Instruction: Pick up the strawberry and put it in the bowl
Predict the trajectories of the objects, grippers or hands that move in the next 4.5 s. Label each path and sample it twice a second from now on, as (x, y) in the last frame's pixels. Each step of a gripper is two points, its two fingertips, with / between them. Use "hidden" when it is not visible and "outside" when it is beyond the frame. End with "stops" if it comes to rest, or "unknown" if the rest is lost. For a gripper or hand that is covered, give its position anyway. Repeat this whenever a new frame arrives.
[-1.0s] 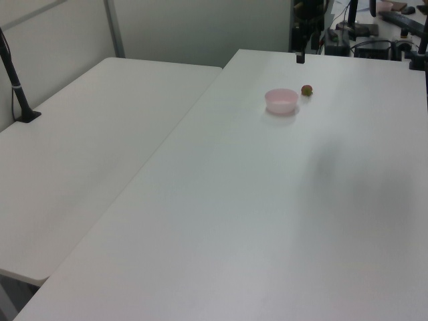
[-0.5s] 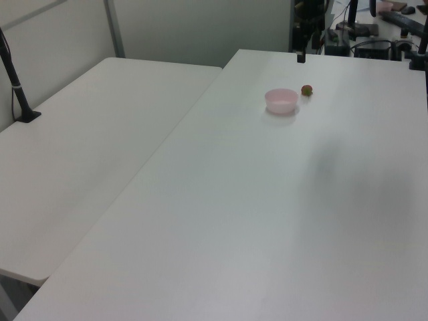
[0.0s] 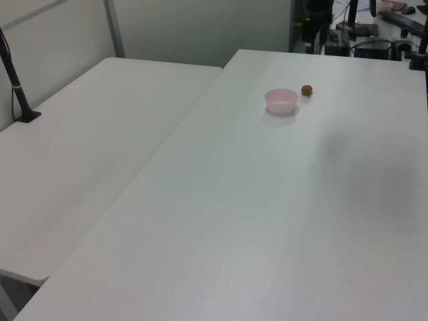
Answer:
red strawberry: (307, 90) (307, 90) (307, 90) (307, 90) (307, 90) (305, 85) (297, 84) (277, 101) stops
gripper: (322, 43)/(309, 55) (334, 44)/(317, 53) (332, 57)/(309, 61) (324, 74)/(302, 76) (315, 86)/(296, 87) (307, 89)/(298, 89) (302, 76)/(292, 76) (285, 87)/(270, 87) (286, 74)/(265, 80) (309, 58)/(292, 70)

